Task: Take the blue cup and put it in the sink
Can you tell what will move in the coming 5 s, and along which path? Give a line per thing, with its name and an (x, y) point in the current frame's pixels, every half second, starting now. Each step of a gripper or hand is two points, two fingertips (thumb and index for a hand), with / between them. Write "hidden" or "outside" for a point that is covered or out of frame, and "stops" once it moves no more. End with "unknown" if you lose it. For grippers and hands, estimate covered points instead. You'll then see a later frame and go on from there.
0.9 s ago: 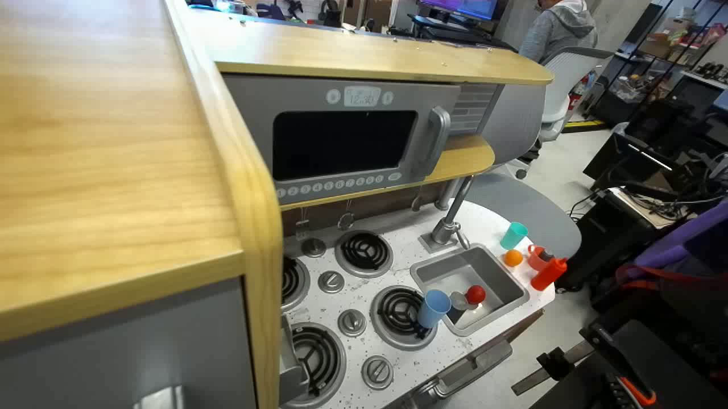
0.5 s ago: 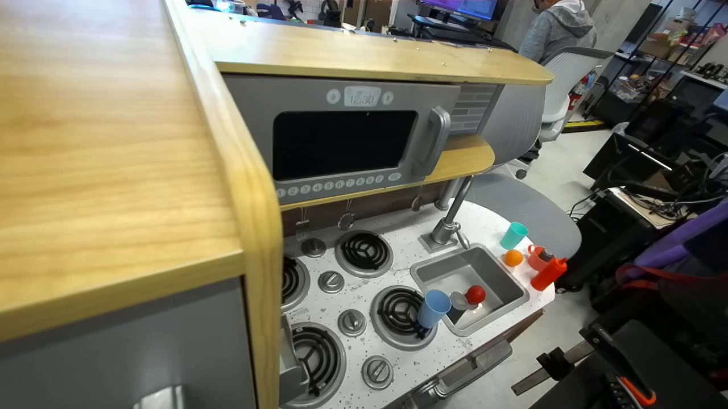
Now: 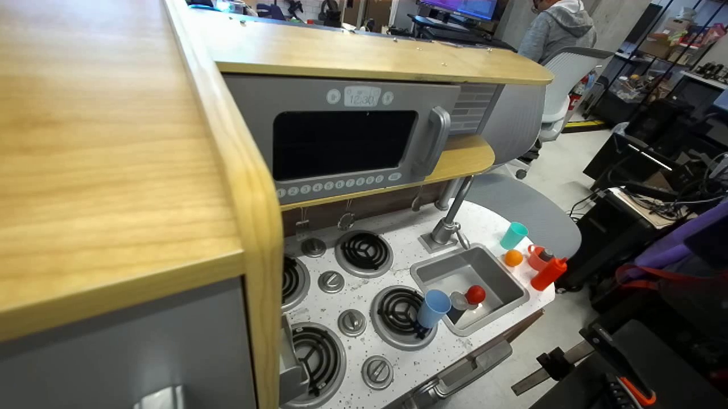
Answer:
white VR controller: hidden hidden hidden hidden hidden (725, 350) (721, 349) (715, 347) (710, 344) (709, 344) hidden
human hand: outside outside outside outside outside (722, 322)/(709, 331) (720, 320)/(702, 332) (721, 316)/(691, 334) (717, 315)/(681, 335) (715, 315)/(680, 336) outside
gripper: (705, 250)/outside (674, 203)/(673, 232) (588, 241)/(560, 268) (527, 259)/(496, 285) (490, 272)/(459, 299) (470, 282)/(438, 308) (453, 299)/(419, 325) (448, 301)/(415, 327) (442, 299)/(409, 325) (432, 307)/(415, 320) (429, 305)/(428, 305)

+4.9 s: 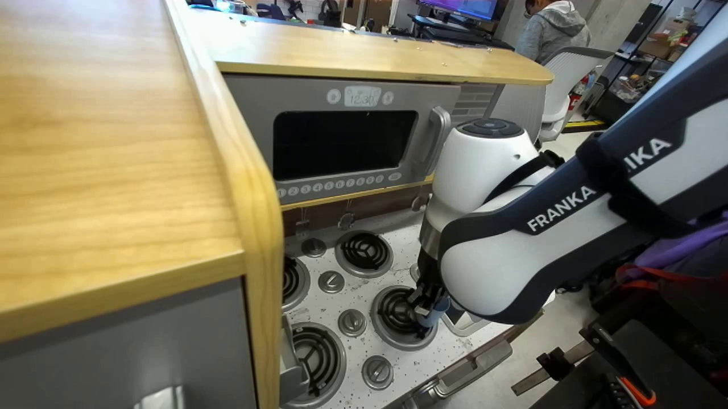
blue cup: (433, 309) (452, 292) (471, 275) (488, 259) (478, 263) (468, 267) (459, 277) (452, 285) stops
white VR controller: hidden hidden hidden (695, 309) (678, 308) (661, 307) (653, 312) (653, 315) (675, 313) (705, 314) (720, 328)
human hand: outside outside outside (685, 286)/(659, 302) (664, 286)/(641, 303) (644, 286)/(624, 304) (636, 294)/(616, 312) (634, 297)/(615, 315) (663, 293)/(639, 310) (702, 292)/(675, 305) (721, 307)/(703, 315)
gripper: (427, 310)/(425, 312) (453, 282)/(452, 282) (482, 264)/(481, 265) (481, 262)/(479, 263) (476, 269)/(475, 269) (460, 270)/(458, 271) (453, 277)/(452, 277) (446, 285)/(445, 286) (445, 286)/(444, 286) (456, 274)/(437, 279) (473, 265)/(441, 273)

